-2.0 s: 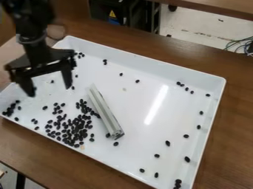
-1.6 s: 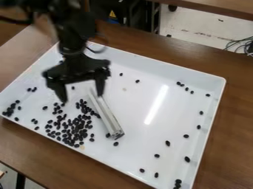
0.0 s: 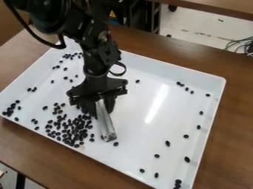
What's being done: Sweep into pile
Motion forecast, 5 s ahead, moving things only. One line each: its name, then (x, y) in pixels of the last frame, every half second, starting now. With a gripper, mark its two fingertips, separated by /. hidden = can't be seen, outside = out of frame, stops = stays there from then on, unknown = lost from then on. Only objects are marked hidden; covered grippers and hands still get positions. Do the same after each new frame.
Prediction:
silver aluminum bar: (102, 113) (138, 127) (174, 141) (181, 143) (149, 127) (98, 107) (87, 105) (77, 104) (95, 108) (146, 117) (166, 110)
black beans: (72, 125) (72, 125) (73, 125) (73, 125) (73, 125) (69, 125) (60, 123) (51, 120) (46, 118) stops
black robot gripper: (96, 118)/(109, 113) (130, 129)/(145, 128) (165, 139)/(181, 144) (172, 139)/(189, 146) (140, 124)/(155, 129) (88, 105)/(102, 111) (77, 104)/(91, 109) (66, 102)/(80, 107) (84, 106)/(98, 112) (137, 113)/(151, 121) (158, 108)/(172, 114)

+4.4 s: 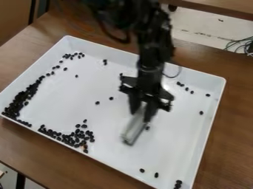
silver aluminum bar: (142, 118) (162, 111) (155, 100) (120, 83) (92, 73) (61, 75) (45, 94) (52, 95) (74, 85) (103, 86) (154, 121)
black robot gripper: (133, 114)/(147, 122) (154, 109)/(168, 115) (146, 99)/(161, 104) (113, 83)/(126, 85) (85, 75)/(98, 75) (54, 81)/(68, 77) (40, 101)/(54, 95) (46, 102)/(61, 96) (67, 89)/(82, 86) (94, 87)/(111, 87) (145, 120)/(162, 125)

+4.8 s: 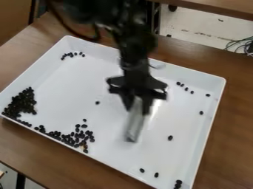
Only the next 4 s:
silver aluminum bar: (138, 111) (179, 136) (183, 135) (123, 118) (62, 101) (37, 93) (45, 89) (59, 94) (68, 103)
black robot gripper: (128, 111)/(145, 115) (170, 134)/(187, 140) (174, 134)/(191, 140) (113, 118)/(130, 121) (52, 102)/(68, 103) (26, 95)/(42, 95) (35, 90)/(51, 91) (50, 94)/(66, 95) (56, 101)/(78, 102)

